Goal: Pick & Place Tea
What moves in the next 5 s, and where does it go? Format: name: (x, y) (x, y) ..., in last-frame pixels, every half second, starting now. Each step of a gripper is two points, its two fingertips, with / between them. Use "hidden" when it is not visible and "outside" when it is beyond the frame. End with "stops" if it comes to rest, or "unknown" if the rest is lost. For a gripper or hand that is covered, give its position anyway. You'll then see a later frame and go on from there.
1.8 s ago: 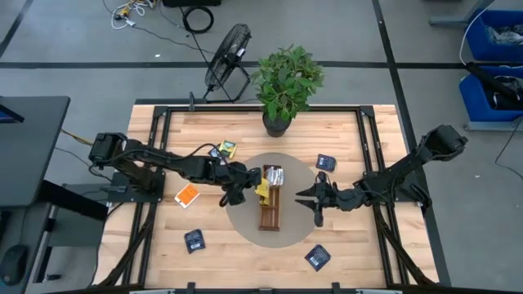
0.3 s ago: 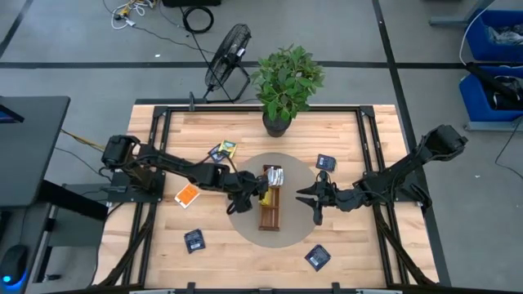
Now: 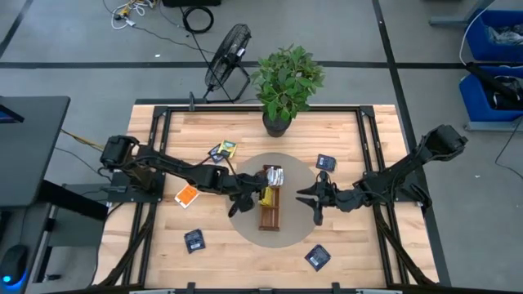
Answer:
robot's left gripper: (267, 186)/(261, 188) (265, 183)/(263, 189) (271, 201)/(270, 203) (253, 190)/(253, 190) (238, 170)/(238, 171) (231, 162)/(233, 167) (225, 154)/(229, 165) (228, 154)/(230, 165) (229, 150)/(230, 162) (228, 150)/(229, 159) (230, 153)/(230, 153)

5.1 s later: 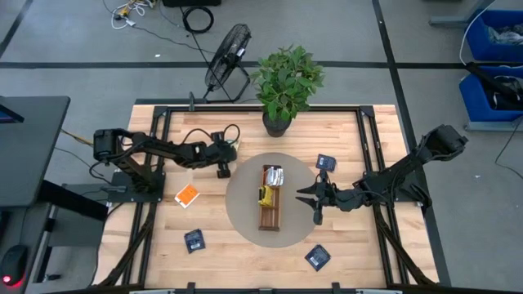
yellow-green tea packet: (230, 149) (234, 156) (242, 161) (251, 166) (260, 182) (266, 190) (267, 193) (268, 194) stops
robot's left gripper: (232, 153)/(233, 153) (234, 161)/(234, 161) (238, 166)/(238, 166) (249, 168)/(249, 168) (262, 188)/(262, 188) (263, 195)/(263, 195) (264, 199)/(264, 199) (264, 204)/(264, 204) (263, 201)/(263, 201) (263, 201)/(262, 201) (273, 193)/(269, 196)
robot's right gripper: (296, 198)/(297, 192) (297, 195)/(298, 189) (297, 195)/(299, 189) (300, 195)/(301, 189) (308, 200)/(308, 195) stops

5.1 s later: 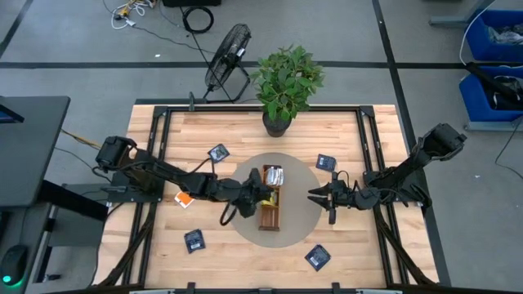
robot's left gripper: (274, 190)/(271, 195) (273, 192)/(272, 197) (265, 201)/(265, 203) (253, 199)/(253, 201) (241, 194)/(241, 196) (238, 201)/(238, 202) (241, 199)/(241, 199) (218, 200)/(218, 201) (188, 198)/(188, 206) (184, 197)/(183, 209) (186, 202)/(184, 213)
robot's right gripper: (308, 197)/(308, 192) (308, 198)/(308, 192) (308, 198)/(308, 192) (306, 206)/(306, 200) (300, 207)/(300, 201) (300, 204)/(301, 198) stops

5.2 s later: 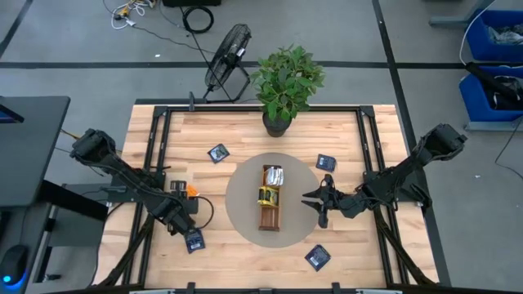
orange tea packet: (187, 195) (188, 194) (193, 195) (205, 195) (226, 195) (248, 195) (261, 195) (264, 194) stops
robot's left gripper: (184, 200)/(183, 210) (191, 199)/(190, 205) (193, 204)/(193, 204) (208, 205)/(208, 205) (225, 202)/(225, 202) (244, 201)/(244, 201) (256, 202)/(256, 202) (256, 202)/(256, 202) (256, 201)/(256, 202) (258, 200)/(258, 200) (253, 193)/(251, 201)
robot's right gripper: (302, 202)/(303, 196) (302, 202)/(303, 196) (302, 202)/(303, 196) (300, 202)/(301, 196) (297, 204)/(297, 198) (294, 199)/(294, 192) (287, 199)/(287, 182) (273, 196)/(272, 181) (267, 201)/(265, 189) (266, 197)/(266, 196) (270, 196)/(270, 195)

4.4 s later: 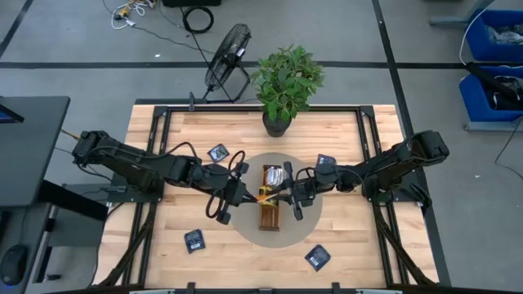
orange tea packet: (266, 197) (265, 194) (264, 191) (263, 188) (261, 183) (259, 179) (257, 174) (259, 171) (260, 171) (263, 170) (265, 172)
robot's left gripper: (257, 201)/(257, 201) (255, 193)/(253, 199) (255, 181)/(254, 193) (257, 184)/(255, 195) (257, 181)/(256, 189) (256, 184)/(256, 184) (253, 175)/(253, 176) (253, 164)/(253, 164) (258, 175)/(258, 175) stops
robot's right gripper: (266, 198)/(266, 195) (269, 197)/(268, 197) (270, 191)/(270, 191) (268, 186)/(268, 186) (268, 186)/(268, 185) (269, 190)/(268, 185) (284, 193)/(283, 185) (289, 201)/(288, 193) (292, 209)/(291, 202) stops

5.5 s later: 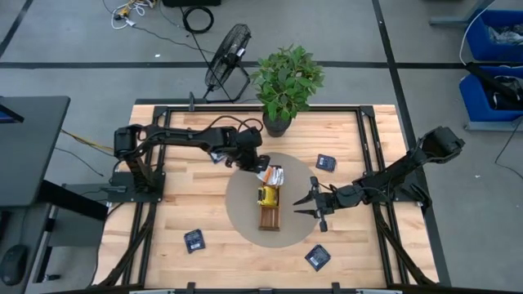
robot's left gripper: (258, 172)/(258, 172) (256, 172)/(256, 172) (263, 171)/(264, 171) (268, 175)/(271, 176) (269, 172)/(276, 174) (279, 166)/(282, 173) (284, 187)/(285, 195) (263, 201)/(262, 209) (248, 209)/(246, 217) (237, 202)/(235, 210) (239, 194)/(238, 202)
robot's right gripper: (294, 212)/(293, 205) (294, 212)/(293, 205) (294, 212)/(293, 205) (294, 212)/(293, 205) (294, 212)/(293, 205) (295, 217)/(294, 210) (297, 219)/(295, 212) (299, 223)/(296, 217) (301, 211)/(300, 207) (310, 211)/(309, 209) (316, 193)/(319, 188)

